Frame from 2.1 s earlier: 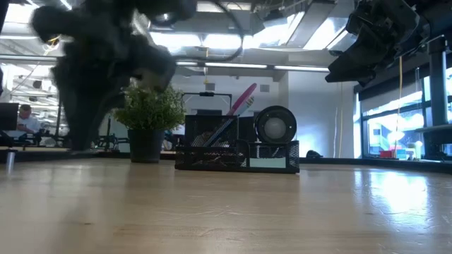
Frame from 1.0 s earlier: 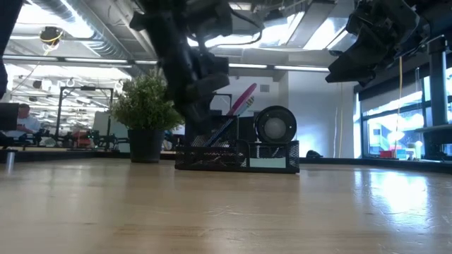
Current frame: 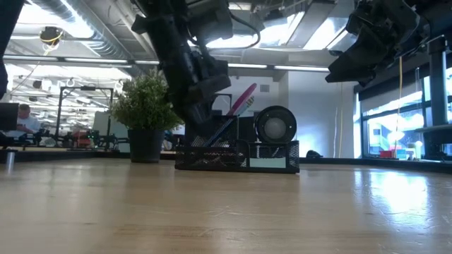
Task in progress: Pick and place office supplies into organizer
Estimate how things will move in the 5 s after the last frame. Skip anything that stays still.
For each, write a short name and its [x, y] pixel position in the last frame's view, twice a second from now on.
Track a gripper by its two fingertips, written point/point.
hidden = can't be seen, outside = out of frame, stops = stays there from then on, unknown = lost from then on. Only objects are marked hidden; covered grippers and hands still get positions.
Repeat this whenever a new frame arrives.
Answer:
small paper clip: [215, 150] [214, 157] [214, 161] stops
robot's left gripper: [206, 134]/[211, 135] [207, 107]/[208, 102] [146, 65]/[113, 45] [53, 119]/outside [2, 176]/outside outside outside [2, 221]/outside outside [60, 157]/[44, 158] [212, 102]/[213, 102]
robot's right gripper: [328, 70]/[325, 79] [328, 71]/[326, 79] [329, 72]/[325, 79] [329, 72]/[325, 79] [332, 82]/[328, 88] [331, 83]/[327, 90] [331, 83]/[327, 89] [331, 83]/[327, 89] stops

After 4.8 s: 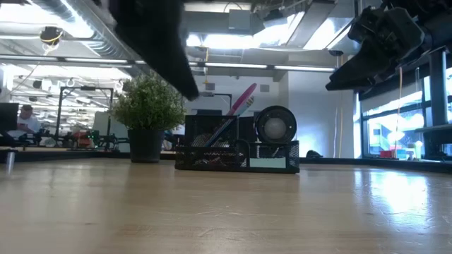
pink paper clip: [203, 95] [209, 116] [216, 138] [213, 151] [208, 162] stops
robot's left gripper: [191, 96]/[190, 95] [217, 112]/[219, 112] [214, 134]/[216, 135] [212, 135]/[216, 138] [216, 96]/[219, 96] [183, 48]/[185, 44] [149, 28]/[149, 22] [129, 22]/[128, 16] [119, 38]/[118, 33] [126, 65]/[125, 60] [127, 68]/[126, 63]
robot's right gripper: [329, 80]/[326, 87] [329, 80]/[326, 87] [329, 80]/[326, 87] [329, 80]/[326, 87] [328, 69]/[325, 78] [336, 38]/[332, 48] [347, 32]/[344, 42] [353, 37]/[349, 47] [355, 37]/[351, 48] [355, 38]/[351, 49] [348, 47]/[344, 58]

